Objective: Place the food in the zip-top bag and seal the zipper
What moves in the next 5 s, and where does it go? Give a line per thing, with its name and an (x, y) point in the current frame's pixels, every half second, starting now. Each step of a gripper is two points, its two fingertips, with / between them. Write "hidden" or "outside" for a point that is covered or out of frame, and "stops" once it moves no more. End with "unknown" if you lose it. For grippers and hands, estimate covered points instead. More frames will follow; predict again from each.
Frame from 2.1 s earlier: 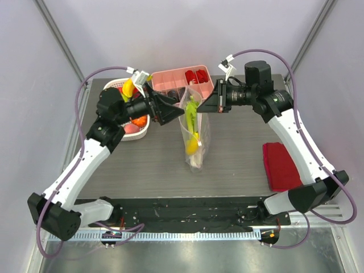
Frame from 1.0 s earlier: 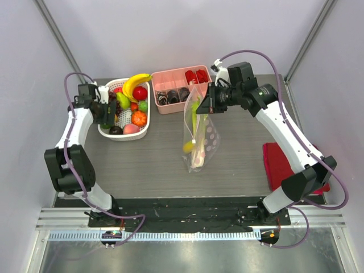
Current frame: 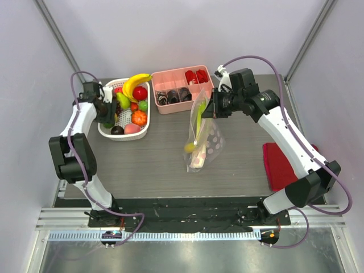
clear zip-top bag: (203, 133) (202, 131) (200, 130) (198, 130) (198, 130) (193, 131) (198, 129) (200, 128) (201, 128) (204, 128) (207, 127)
green and orange mango: (109, 119) (133, 115) (164, 112) (180, 119) (187, 120) (188, 136) (197, 131) (198, 128) (199, 128) (201, 127) (204, 126)
purple grape bunch: (113, 106) hidden hidden hidden hidden (113, 107) (113, 107) (113, 107) (113, 107) (113, 101) (113, 88)
celery stalk: (199, 135) (198, 133) (197, 131) (197, 130) (198, 132) (194, 136) (200, 134) (202, 134) (203, 134) (205, 134) (208, 134)
robot's left gripper: (104, 122)/(114, 123) (133, 88)/(143, 91) (167, 105)/(173, 105) (174, 123)/(181, 122) (178, 122)/(191, 121) (142, 99)/(157, 96) (117, 101)/(135, 100) (101, 104)/(115, 99) (106, 103)/(117, 97) (111, 101)/(113, 100) (110, 84)/(110, 84)
robot's right gripper: (203, 116)/(203, 116) (200, 105)/(200, 105) (192, 112)/(192, 112) (195, 111)/(195, 111) (191, 112)/(192, 112) (196, 115)/(196, 115) (199, 113)/(200, 113) (200, 107)/(200, 107) (201, 104)/(202, 104) (203, 105)/(203, 105) (208, 103)/(208, 103)

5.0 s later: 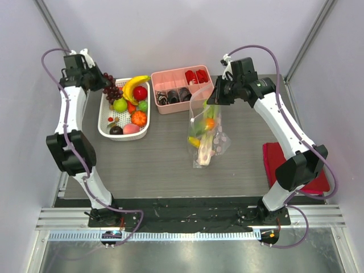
clear zip-top bag: (207, 127) (206, 127) (201, 130) (201, 132) stops
green and orange mango: (204, 126) (203, 127) (202, 128) (204, 139) (206, 140) stops
purple grape bunch: (112, 89) (165, 74) (189, 98) (192, 128) (194, 130) stops
green pear: (120, 105) (119, 107) hidden hidden (119, 107) (119, 108) (129, 94) (144, 73) (181, 97) (200, 110) (201, 111)
small yellow fruit: (195, 142) (194, 143) (194, 147) (195, 149) stops
robot's left gripper: (110, 84)/(110, 83) (159, 69)/(159, 69) (187, 93)/(187, 93) (186, 111)/(195, 114) (127, 92)/(142, 89) (111, 105)/(126, 106) (114, 107)/(126, 107) (140, 71)/(151, 70) (195, 96)/(204, 96) (175, 94)/(188, 92) (133, 111)/(148, 110)
robot's right gripper: (208, 103)/(208, 103) (203, 105)/(203, 105) (202, 105)/(202, 105) (203, 108)/(203, 108) (203, 108)/(203, 108) stops

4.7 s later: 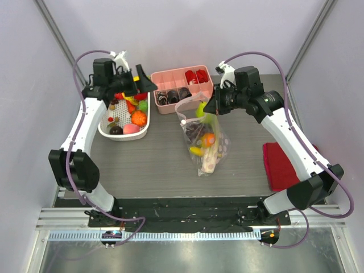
small orange pumpkin: (139, 118) (138, 118) (138, 118) (129, 109) (153, 78) (173, 91) (175, 95) (158, 86) (140, 88) (133, 105) (131, 114)
yellow bananas: (131, 89) (132, 88) (133, 88) (132, 88) (128, 96) (128, 98) (128, 99) (128, 99) (128, 98) (129, 94) (129, 91)
orange carrot: (131, 107) hidden hidden hidden hidden hidden hidden hidden (118, 100) (118, 109) (119, 114)
robot's left gripper: (145, 91)/(158, 88) (128, 120)/(143, 120) (131, 121)/(145, 121) (127, 117)/(136, 117) (145, 79)/(154, 80) (180, 108)/(187, 110) (178, 92)/(185, 95) (180, 88)/(186, 90) (135, 89)/(143, 87) (124, 115)/(138, 112) (121, 110)/(136, 107)

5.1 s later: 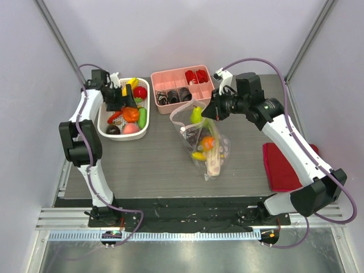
clear zip-top bag: (202, 139) (202, 139) (202, 139) (202, 139) (201, 141) (198, 144) (195, 147) (193, 151) (191, 155) stops
green and orange mango: (206, 144) (206, 144) (206, 144) (206, 145) (207, 147) (206, 148) hidden hidden hidden (187, 171) (188, 170)
purple grape bunch: (195, 138) (195, 138) (195, 138) (195, 139) (195, 148) (193, 153) (197, 161) (195, 165) (192, 168) stops
green pear: (196, 115) (196, 115) (196, 115) (197, 116) (194, 122) (191, 126) (188, 133) (184, 141) (180, 149) stops
small orange pumpkin: (131, 114) (130, 115) (147, 92) (188, 119) (189, 135) (188, 142) (191, 148) (192, 150) stops
celery stalk: (212, 146) (212, 146) (212, 146) (212, 146) (213, 149) (212, 151) (206, 156) hidden hidden hidden hidden
small yellow fruit: (199, 156) (199, 156) (199, 156) (199, 156) (203, 159) (203, 161) (201, 173) (201, 177) (201, 181) stops
robot's left gripper: (121, 110)/(137, 107) (124, 115)/(135, 113) (142, 91)/(153, 92) (182, 118)/(190, 126) (171, 119)/(178, 133) (172, 132)/(168, 152) (187, 150)/(187, 151) (191, 156)/(191, 156) (192, 146)/(192, 146) (194, 144)/(194, 144) (198, 139)/(198, 139)
robot's right gripper: (203, 114)/(203, 114) (203, 114)/(203, 114) (203, 114)/(203, 114) (202, 115)/(202, 115) (202, 119)/(202, 119) (200, 122)/(200, 122) (195, 124)/(195, 124) (191, 136)/(194, 125) (216, 145)/(222, 129) (208, 153)/(212, 142) (210, 158)/(214, 141)

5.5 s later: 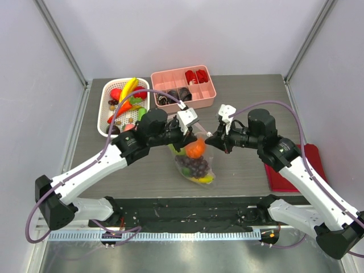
green and orange mango: (189, 170) (190, 171) (192, 172) (193, 173) (195, 173) (195, 173) (196, 174) (199, 174) (201, 174) stops
purple grape bunch: (193, 165) (193, 167) (194, 168) (196, 168) (197, 168) (197, 168) (198, 168) (201, 168) (204, 168) stops
green pear: (179, 148) (178, 150) (178, 151) (179, 152) (179, 153) (179, 153) (180, 153) (182, 153) (184, 154) stops
small orange pumpkin: (195, 148) (195, 151) (195, 153) (196, 154) (196, 154) (197, 153) (197, 153) (200, 153) (202, 153) stops
small yellow fruit: (204, 179) (206, 179) (209, 179) (212, 178) (213, 177) (213, 177) (214, 177) (217, 177) (220, 176) stops
robot's left gripper: (197, 138)/(197, 139) (191, 132)/(195, 150) (210, 139)/(210, 148) (211, 139)/(211, 147) (209, 143)/(209, 144) (194, 142)/(194, 143) (168, 138)/(168, 139) (152, 136)/(153, 143) (172, 130)/(174, 146) (162, 123)/(165, 138) (159, 137)/(163, 149)
robot's right gripper: (205, 140)/(206, 140) (205, 144)/(205, 143) (207, 146)/(207, 145) (208, 146)/(208, 146) (208, 145)/(208, 145) (209, 145)/(209, 145) (212, 143)/(212, 143) (215, 142)/(215, 142) (215, 142)/(215, 142) (216, 143)/(216, 143) (217, 144)/(217, 144)

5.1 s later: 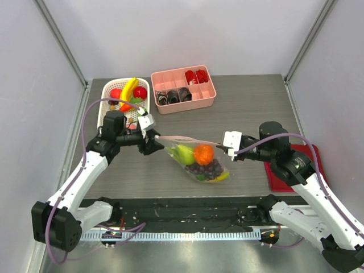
clear zip-top bag: (197, 158) (195, 154) (196, 151) (193, 151) (192, 150) (190, 152) (190, 157) stops
green pear: (185, 154) (184, 150) (185, 146) (184, 144) (184, 143) (181, 147) (180, 155) stops
celery stalk: (192, 160) (190, 156) (191, 154) (190, 153) (190, 152) (187, 154) (184, 159) stops
small yellow fruit: (221, 176) (216, 175) (214, 173) (213, 173) (212, 172) (213, 171) stops
robot's left gripper: (160, 136)/(164, 146) (165, 136)/(166, 137) (171, 131)/(172, 132) (168, 132)/(169, 133) (168, 126)/(169, 127) (163, 127)/(164, 128) (159, 127)/(163, 140) (189, 134)/(190, 151) (203, 141)/(203, 144) (199, 141)/(200, 148) (194, 141)/(195, 148)
robot's right gripper: (217, 144)/(217, 144) (216, 149)/(219, 135) (202, 139)/(206, 119) (202, 146)/(205, 126) (196, 155)/(197, 133) (203, 146)/(203, 145) (208, 145)/(208, 145) stops

